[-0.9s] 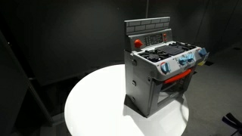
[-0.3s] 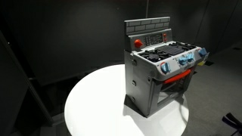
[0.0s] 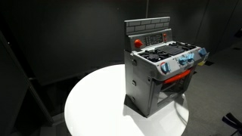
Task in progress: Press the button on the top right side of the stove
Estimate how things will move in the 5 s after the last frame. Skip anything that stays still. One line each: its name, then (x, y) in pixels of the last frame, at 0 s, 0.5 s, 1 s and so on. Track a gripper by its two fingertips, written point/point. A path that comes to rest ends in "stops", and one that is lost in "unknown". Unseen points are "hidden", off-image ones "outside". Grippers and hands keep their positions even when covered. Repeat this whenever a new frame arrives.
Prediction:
black robot gripper: (235, 36)/(240, 36) (215, 27)/(224, 26) (198, 28)/(209, 27) (195, 30)/(206, 29) (191, 31)/(203, 30) (183, 33)/(194, 32) (175, 35)/(187, 33) (171, 35)/(183, 34) (169, 36)/(181, 35) (167, 37)/(179, 35) (167, 37)/(179, 36)

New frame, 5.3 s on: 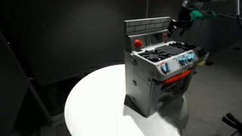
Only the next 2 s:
black robot gripper: (169, 37)/(180, 36) (179, 38)/(190, 37) (189, 40)/(200, 38) (201, 40)/(211, 38) (212, 41)/(222, 38)

